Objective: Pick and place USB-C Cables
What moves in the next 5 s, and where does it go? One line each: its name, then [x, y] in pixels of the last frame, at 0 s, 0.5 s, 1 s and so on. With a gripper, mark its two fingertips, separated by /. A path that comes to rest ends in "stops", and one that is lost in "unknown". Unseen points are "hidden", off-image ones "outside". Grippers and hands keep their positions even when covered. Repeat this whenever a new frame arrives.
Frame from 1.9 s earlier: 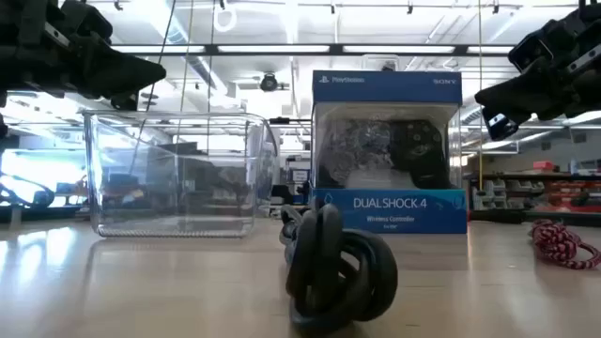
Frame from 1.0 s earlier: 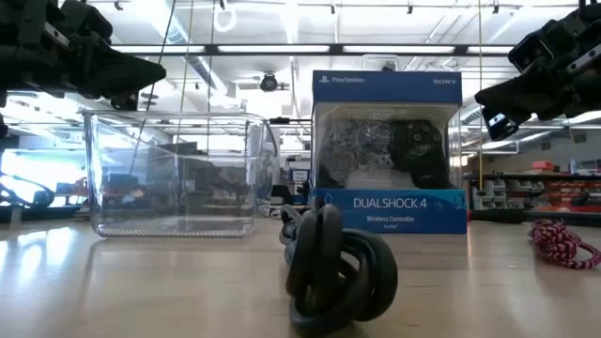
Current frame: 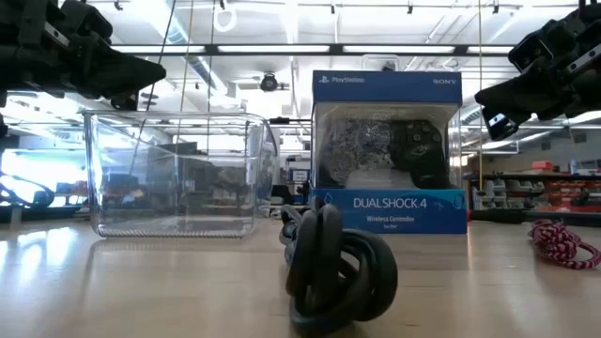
robot's left gripper: [163, 74]/[161, 71] [163, 74]/[161, 71] [165, 57]/[163, 54] [165, 56]/[163, 51] [164, 67]/[161, 64] [164, 63]/[161, 59] [165, 44]/[159, 33] [159, 63]/[154, 59] [143, 140]/[129, 142] [141, 170]/[122, 171] [127, 196]/[105, 196]
robot's right gripper: [474, 97]/[473, 98] [474, 97]/[473, 98] [474, 98]/[473, 99] [474, 97]/[473, 98] [474, 98]/[473, 99] [474, 98]/[473, 98] [468, 63]/[467, 64] [466, 49]/[465, 51] [471, 47]/[458, 59] [474, 54]/[454, 74] [476, 70]/[455, 89]

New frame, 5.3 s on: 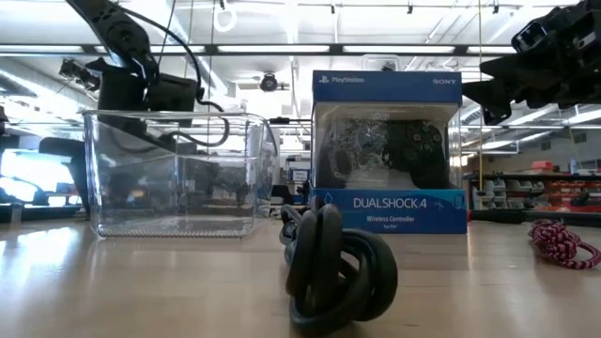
black-and-white braided cable: [134, 216] [134, 216] [151, 174] [168, 128] [186, 83] [195, 53] [195, 87] [209, 132] [212, 186] [214, 222] [215, 221]
robot's left gripper: [118, 214]/[95, 217] [111, 222]/[95, 224] [101, 215]/[99, 215] [111, 155]/[109, 156] [182, 89]/[181, 89] [189, 64]/[185, 64] [200, 108]/[194, 109] [219, 136]/[213, 136] [222, 136]/[214, 136] [226, 136]/[206, 136] [226, 95]/[205, 96]

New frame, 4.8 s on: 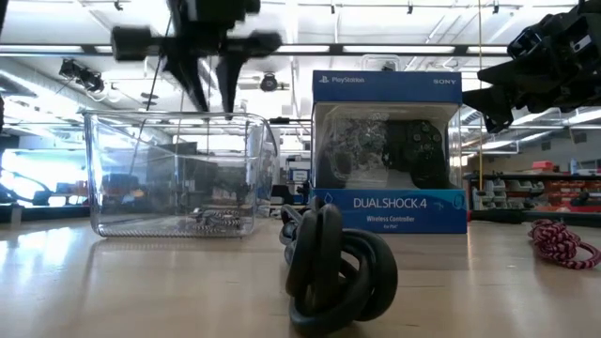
small black bundled cable: hidden hidden hidden hidden hidden hidden hidden hidden [180, 70] [219, 105] [226, 125]
robot's left gripper: [230, 117]/[210, 120] [178, 81]/[151, 79] [73, 31]/[21, 20] outside outside outside outside outside [161, 87]/[157, 87] [200, 113]/[197, 113] [211, 120]/[209, 120]
robot's right gripper: [473, 78]/[455, 98] [474, 80]/[455, 100] [474, 83]/[456, 103] [474, 83]/[456, 103] [473, 83]/[456, 104] [473, 83]/[456, 104] [473, 83]/[456, 104] [473, 83]/[456, 104] [473, 83]/[456, 104] [474, 88]/[457, 108] [475, 90]/[457, 110]

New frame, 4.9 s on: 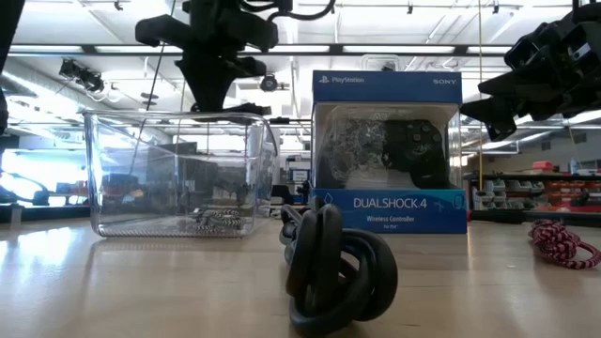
small black bundled cable: [229, 113] [214, 176] [210, 202] stops
robot's left gripper: [211, 120]/[209, 120] [215, 121]/[200, 118] [226, 106]/[202, 102] [275, 24]/[242, 20] outside outside [259, 18]/[241, 4] [224, 14]/outside [205, 9]/outside [201, 9]/outside [205, 12]/outside
robot's right gripper: [474, 90]/[457, 110] [475, 91]/[457, 110] [475, 91]/[457, 110] [475, 91]/[457, 110] [473, 84]/[456, 104] [443, 64]/[441, 77] [422, 129]/[430, 128] [451, 188]/[457, 182] [477, 216]/[482, 209] [481, 221]/[485, 216] [468, 202]/[469, 202]

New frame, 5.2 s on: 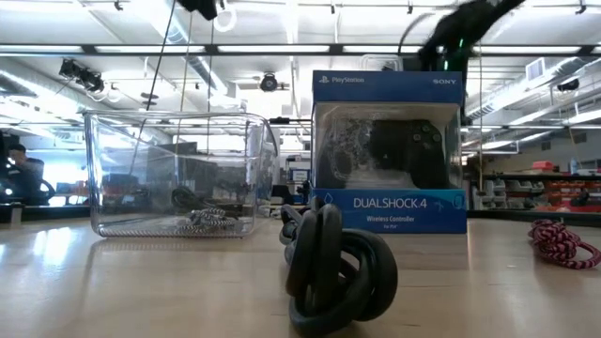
black cable with red strap: hidden hidden [369, 25] [340, 19] [312, 12] [296, 11] [289, 15] [265, 31] [216, 68] [206, 106] [205, 144]
robot's left gripper: [210, 16]/[192, 8] outside outside outside outside outside outside outside [222, 25]/[222, 23] [194, 66]/[194, 64] [196, 98]/[201, 83]
robot's right gripper: [444, 167]/[445, 166] [407, 78]/[407, 78] [381, 25]/[381, 26] [365, 7]/[365, 8] [303, 7]/[302, 9] outside [277, 3]/[277, 9] outside outside outside outside

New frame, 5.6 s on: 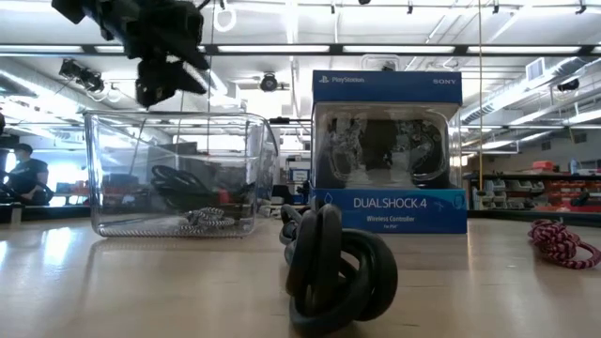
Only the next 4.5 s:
robot's left gripper: [204, 90]/[206, 68] [227, 78]/[229, 68] [239, 77]/[241, 71] [264, 124]/[263, 121] [283, 147]/[281, 146] [294, 164]/[291, 163] [294, 182]/[290, 181] [293, 194]/[289, 194] [295, 203]/[291, 204] [297, 207]/[293, 209]
robot's right gripper: outside [330, 49]/[334, 53] [343, 77]/[348, 82] [358, 94]/[363, 98] [377, 88]/[381, 93] [396, 64]/[401, 71] [402, 66]/[405, 73] [401, 63]/[403, 70] stops

